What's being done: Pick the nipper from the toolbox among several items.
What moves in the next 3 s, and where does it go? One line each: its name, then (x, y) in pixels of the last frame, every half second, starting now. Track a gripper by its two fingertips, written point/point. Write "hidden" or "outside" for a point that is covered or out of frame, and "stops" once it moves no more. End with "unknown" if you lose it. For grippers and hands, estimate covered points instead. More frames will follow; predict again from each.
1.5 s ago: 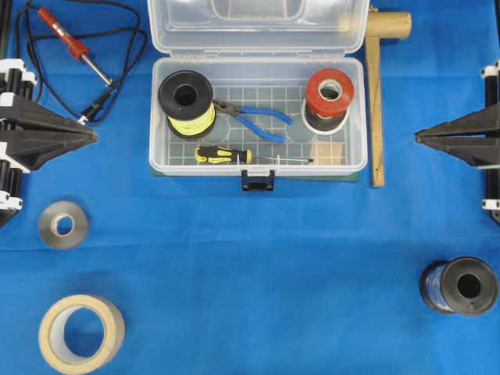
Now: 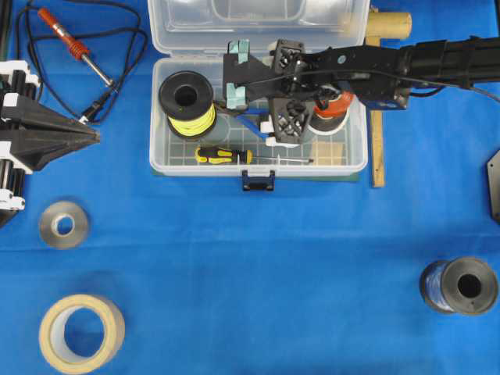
blue-handled nipper pliers: (252, 120) (247, 99) (243, 99) (246, 172) (248, 245) (253, 258) (257, 256)
right gripper: (263, 102)/(263, 131) (264, 88)/(264, 113) (265, 91)/(265, 113) (267, 162)/(267, 184) (270, 232)/(270, 255) (278, 219)/(279, 255) (286, 192)/(287, 242)

